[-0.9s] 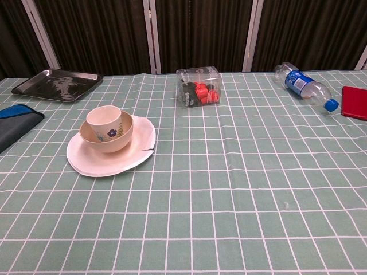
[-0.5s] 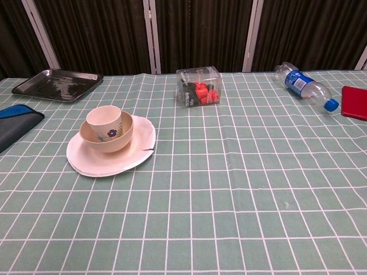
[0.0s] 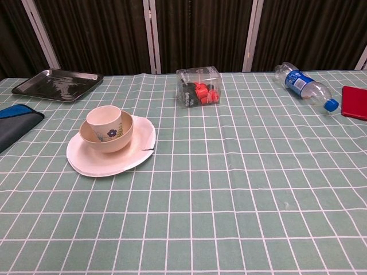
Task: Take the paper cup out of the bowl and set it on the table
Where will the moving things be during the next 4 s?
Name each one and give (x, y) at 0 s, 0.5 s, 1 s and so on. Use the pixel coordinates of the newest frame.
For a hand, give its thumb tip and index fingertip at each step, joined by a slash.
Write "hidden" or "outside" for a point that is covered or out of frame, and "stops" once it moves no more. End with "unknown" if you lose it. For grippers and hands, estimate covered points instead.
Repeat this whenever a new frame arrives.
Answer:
white paper cup with flower print: (106, 126) (106, 126) (106, 126) (107, 125) (107, 126) (79, 103) (48, 124) (40, 141) (37, 150)
five-fingered robot hand: outside (30, 120)/(43, 88) (80, 125)/(87, 107) (97, 129)/(102, 119) (92, 117)/(97, 113) (60, 89)/(67, 86) (29, 111)/(36, 109) (21, 134)/(28, 129) outside

